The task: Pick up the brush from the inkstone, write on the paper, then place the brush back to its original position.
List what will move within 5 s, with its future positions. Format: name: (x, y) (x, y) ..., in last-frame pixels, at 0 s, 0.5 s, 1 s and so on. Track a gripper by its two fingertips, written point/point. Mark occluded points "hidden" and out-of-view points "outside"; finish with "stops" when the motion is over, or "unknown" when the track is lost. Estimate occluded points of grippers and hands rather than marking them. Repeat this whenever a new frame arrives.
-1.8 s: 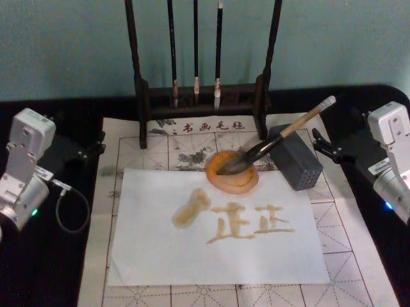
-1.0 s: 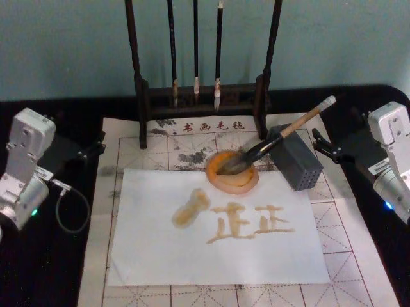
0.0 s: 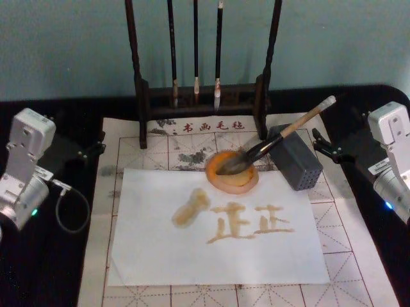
robot's right gripper: (315, 130)/(353, 110) (315, 130)/(353, 110) (316, 130)/(353, 110) (314, 129)/(350, 119) (311, 123)/(341, 126) (307, 111)/(332, 124) (301, 108)/(324, 123) (297, 101)/(317, 120) (294, 100)/(312, 121) (294, 97)/(311, 118) (294, 96)/(311, 118)

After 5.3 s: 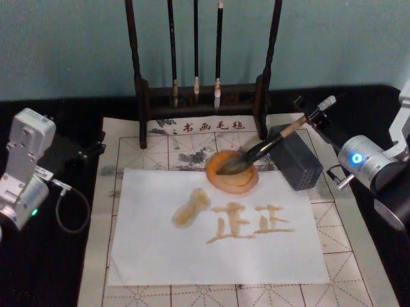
large calligraphy brush with wooden handle: (274, 139) (274, 139) (274, 138) (274, 130) (277, 118) (280, 105) (274, 111) (273, 118) (271, 136) (270, 159) (269, 182)
robot's right gripper: (294, 97)/(310, 116) (298, 102)/(306, 112) (301, 105)/(305, 110) (301, 98)/(305, 102) (304, 77)/(309, 80) (296, 63)/(302, 63) (280, 73)/(286, 70) (279, 79)/(285, 75) (276, 99)/(281, 94) (273, 121)/(278, 115) (270, 149)/(274, 141)

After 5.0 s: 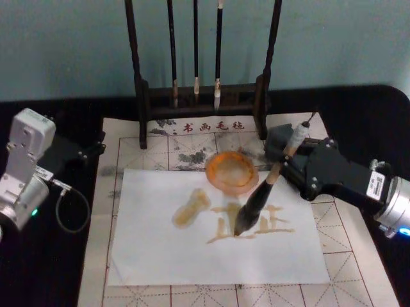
large calligraphy brush with wooden handle: (269, 181) (263, 191) (260, 200) (259, 203) (263, 205) (268, 206) (278, 205) (285, 204) (291, 194) (291, 160) (289, 126)
robot's right gripper: (270, 148)/(274, 140) (262, 159)/(266, 151) (258, 169)/(261, 161) (257, 173)/(260, 164) (260, 177)/(263, 168) (267, 177)/(270, 168) (275, 177)/(279, 168) (284, 175)/(287, 167) (291, 163)/(295, 155) (299, 120)/(303, 115) (308, 80)/(312, 81)

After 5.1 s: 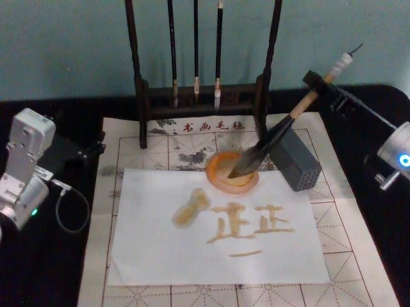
large calligraphy brush with wooden handle: (288, 120) (282, 119) (281, 120) (281, 122) (276, 128) (273, 131) (273, 134) (272, 136) (272, 138) stops
robot's right gripper: (310, 75)/(313, 76) (307, 76)/(310, 80) (308, 85)/(312, 90) (310, 89)/(314, 94) (305, 95)/(308, 99) (302, 98)/(305, 103) (301, 101)/(304, 106) (300, 104)/(303, 109) (300, 105)/(304, 110) (298, 103)/(305, 111) (293, 97)/(308, 115)

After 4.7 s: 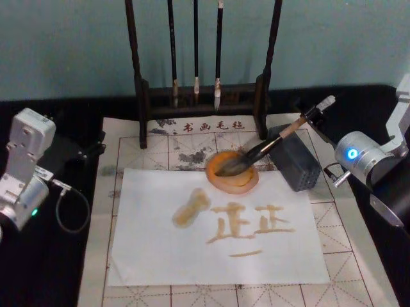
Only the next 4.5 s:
robot's right gripper: (296, 100)/(306, 112) (292, 95)/(310, 118) (292, 96)/(311, 118) (303, 105)/(322, 127) (312, 117)/(336, 133) (298, 138)/(330, 134) (287, 157)/(320, 143) stops

